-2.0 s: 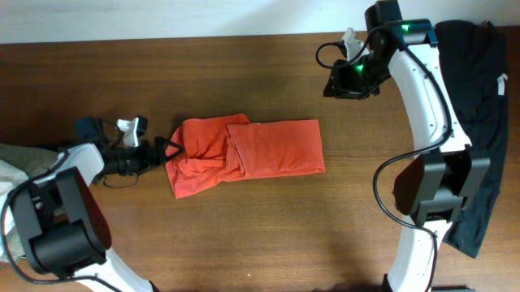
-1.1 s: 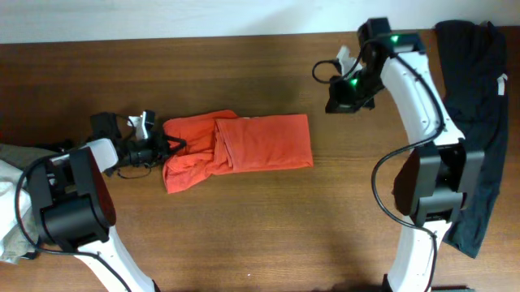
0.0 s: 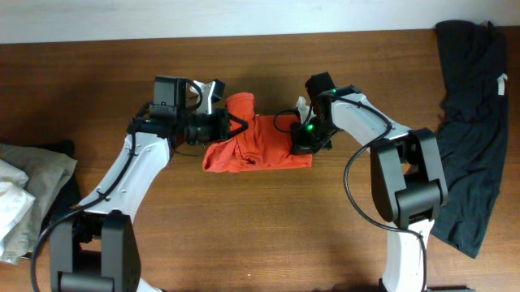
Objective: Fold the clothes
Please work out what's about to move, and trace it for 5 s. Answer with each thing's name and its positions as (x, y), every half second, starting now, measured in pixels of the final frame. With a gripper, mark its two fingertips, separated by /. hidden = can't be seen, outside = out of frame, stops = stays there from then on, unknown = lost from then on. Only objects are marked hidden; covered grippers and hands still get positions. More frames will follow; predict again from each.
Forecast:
red t-shirt with white lettering: (257, 141) (258, 142) (273, 140) (276, 140) (276, 141) (276, 140) (266, 129) (268, 125) (269, 120) (271, 127) (274, 134)
robot's left gripper: (246, 125)/(246, 125) (247, 129)/(248, 128) (283, 125)/(285, 125) (288, 121)/(307, 119) (230, 116)/(257, 112) (211, 116)/(240, 112) (211, 117)/(239, 113) (231, 135)/(259, 134) (224, 112)/(243, 112) (232, 109)/(232, 109) (240, 151)/(240, 151)
robot's right gripper: (292, 153)/(292, 153) (295, 103)/(295, 103) (317, 96)/(318, 96) (317, 97)/(318, 97) (329, 107)/(336, 107) (298, 148)/(311, 148) (285, 137)/(296, 141) (289, 85)/(302, 90) (322, 53)/(330, 56) (312, 74)/(317, 76) (363, 61)/(373, 65)

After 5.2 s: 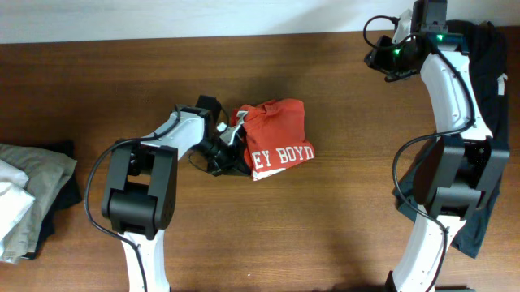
red t-shirt with white lettering: (275, 137) (282, 137) (289, 132) (292, 130) (292, 130) (277, 127) (265, 136) (254, 148) (245, 157) stops
robot's left gripper: (251, 175)/(251, 175) (259, 175)/(259, 175) (289, 161)/(289, 161) (243, 141)/(243, 141) (182, 84)/(187, 83) (184, 89)/(188, 89) (158, 88)/(161, 88) (148, 89)/(151, 88) (149, 91)/(157, 89) (194, 144)/(211, 141) (218, 153)/(233, 152)
robot's right gripper: (366, 59)/(375, 64) (365, 58)/(376, 63) (365, 63)/(375, 68) (364, 63)/(376, 69) (339, 113)/(339, 113) (294, 117)/(294, 117) (260, 121)/(260, 121) (235, 174)/(235, 174) (207, 133)/(237, 125) (285, 124)/(319, 127) (275, 174)/(296, 173)

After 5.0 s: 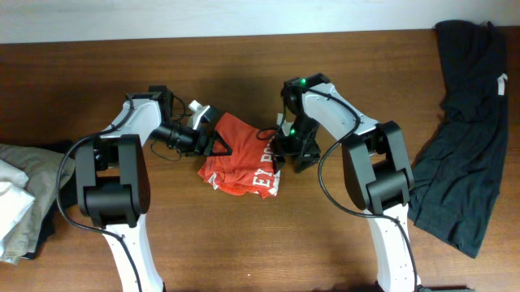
red t-shirt with white lettering: (241, 157) (240, 147) (196, 103) (47, 95) (0, 147) (2, 167) (13, 191) (12, 193) stops
robot's left gripper: (218, 153)/(233, 152) (234, 159)/(236, 159) (207, 96)/(210, 95) (38, 82)/(43, 78) outside outside (4, 214)/(5, 205) outside outside (19, 202)/(19, 202) (11, 124)/(24, 112)
robot's right gripper: (275, 174)/(296, 173) (262, 174)/(284, 172) (273, 163)/(273, 162) (306, 141)/(306, 141) (304, 144)/(304, 144) (305, 145)/(305, 145) (305, 147)/(306, 147) (304, 148)/(307, 148) (304, 150)/(304, 150) (305, 152)/(305, 152) (325, 104)/(327, 104)

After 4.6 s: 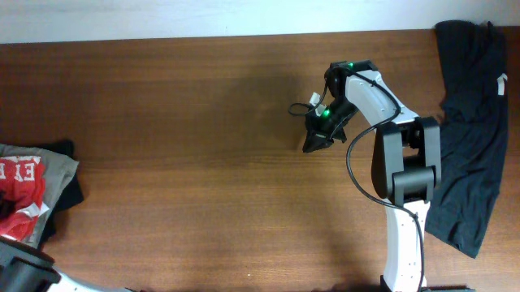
robot's left gripper: (17, 203)/(17, 203) (47, 104)/(61, 95) (149, 46)/(198, 65) (136, 64)/(191, 86) (68, 150)/(144, 170) (121, 195)/(174, 203) (133, 180)/(179, 181) (138, 184)/(182, 186) stops
robot's right gripper: (304, 152)/(305, 152) (350, 77)/(354, 78) (418, 37)/(477, 29) (417, 37)/(477, 29) (417, 37)/(477, 29) (417, 37)/(476, 29) (417, 37)/(476, 29) (417, 37)/(476, 29) outside (389, 61)/(457, 44) (401, 165)/(455, 161)

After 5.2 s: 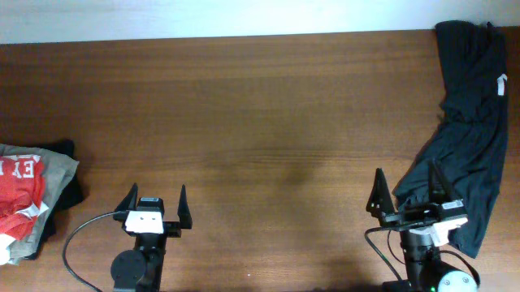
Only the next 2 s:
robot's right gripper: (383, 168)/(432, 160) (362, 173)/(404, 167) (357, 179)/(396, 175) stops

